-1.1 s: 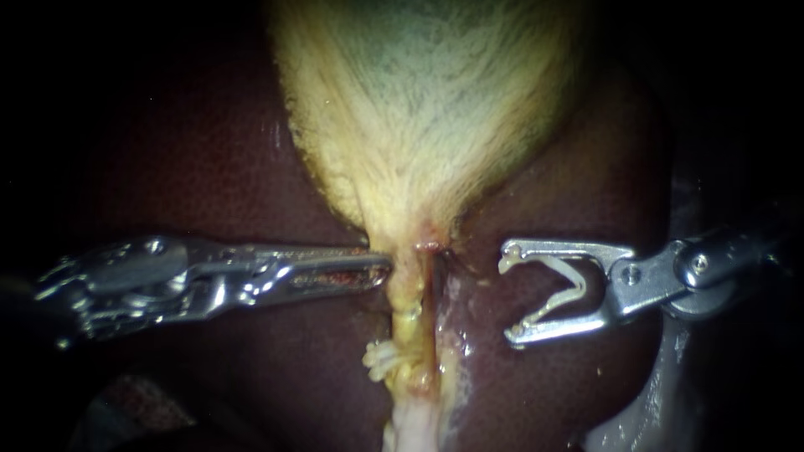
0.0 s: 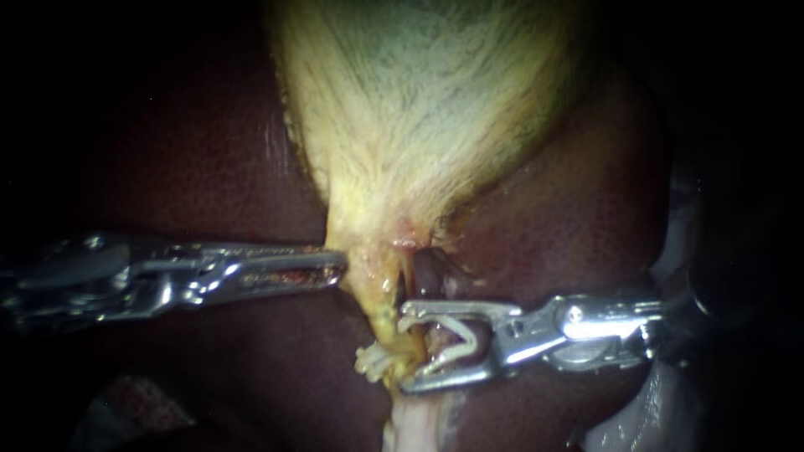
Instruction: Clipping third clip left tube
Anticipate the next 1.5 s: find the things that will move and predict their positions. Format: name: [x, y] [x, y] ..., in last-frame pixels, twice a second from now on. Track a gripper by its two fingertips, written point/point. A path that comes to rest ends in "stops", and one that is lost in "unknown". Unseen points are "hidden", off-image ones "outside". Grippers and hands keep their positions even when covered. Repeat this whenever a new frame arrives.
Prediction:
white surgical clip: [440, 347] [421, 337] [401, 332] [379, 332]
right gripper: [403, 306]/[402, 388] [388, 301]/[384, 374] [370, 297]/[365, 367] [347, 297]/[345, 371]

